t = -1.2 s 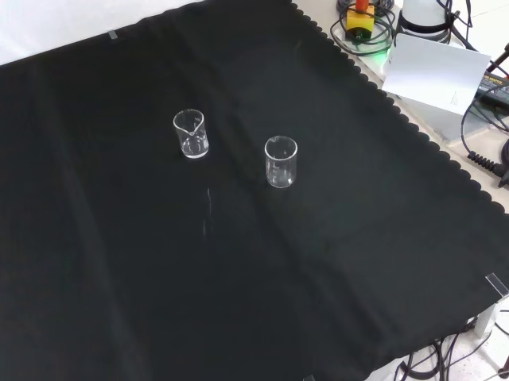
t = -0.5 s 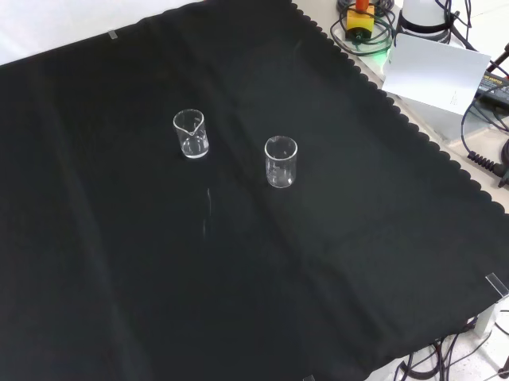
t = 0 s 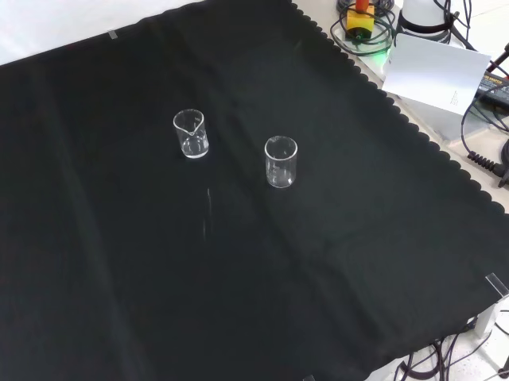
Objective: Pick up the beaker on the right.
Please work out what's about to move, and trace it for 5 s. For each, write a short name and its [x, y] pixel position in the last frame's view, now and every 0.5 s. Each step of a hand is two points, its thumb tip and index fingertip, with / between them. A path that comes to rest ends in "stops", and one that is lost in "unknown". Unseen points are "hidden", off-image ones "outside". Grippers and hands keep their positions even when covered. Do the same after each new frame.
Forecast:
white robot hand: outside outside [238, 17]/[182, 5] [223, 38]/[164, 25] [215, 50]/[156, 40] [210, 60]/[151, 53] [215, 100]/[161, 103] [216, 107]/[161, 114] [218, 114]/[161, 122] [218, 119]/[162, 127] [216, 124]/[164, 132]

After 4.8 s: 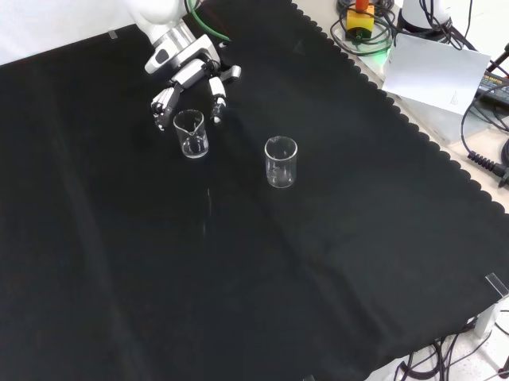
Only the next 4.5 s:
clear glass beaker: [191, 134] [191, 134] [194, 133] [194, 133] [194, 133] [195, 132] [197, 129] [199, 121] [194, 102] [199, 85]
white robot hand: [216, 122]/[162, 130] [215, 126]/[166, 133] [214, 129]/[167, 137] [213, 129]/[166, 138] [213, 133]/[167, 142] [213, 135]/[169, 145] [214, 134]/[175, 145] [215, 130]/[183, 138] [209, 114]/[177, 116] [217, 98]/[181, 100]

